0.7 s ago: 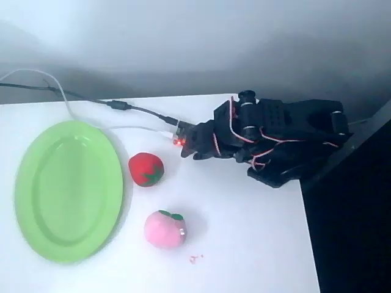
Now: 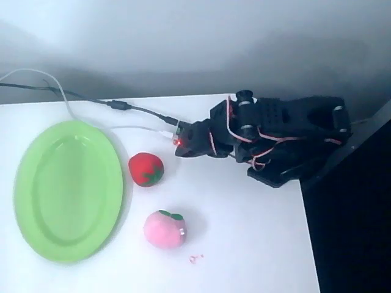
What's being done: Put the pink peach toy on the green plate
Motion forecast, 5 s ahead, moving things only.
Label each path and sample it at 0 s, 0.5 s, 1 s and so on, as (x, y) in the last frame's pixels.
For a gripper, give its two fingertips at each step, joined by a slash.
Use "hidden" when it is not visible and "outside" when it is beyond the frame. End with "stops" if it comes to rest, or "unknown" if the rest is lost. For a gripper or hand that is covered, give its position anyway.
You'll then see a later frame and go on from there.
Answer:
pink peach toy: (166, 230) (166, 230) (166, 230) (152, 230) (129, 231) (106, 207) (84, 195) (74, 196) (71, 195) stops
gripper: (156, 149)/(156, 149) (115, 167)/(115, 167) (151, 244)/(185, 239) (132, 273)/(166, 265) (84, 244)/(90, 244) (23, 177)/(29, 178) (43, 205)/(49, 205) (23, 201)/(65, 203) (1, 152)/(16, 155) (157, 152)/(157, 152) (178, 159)/(178, 159)

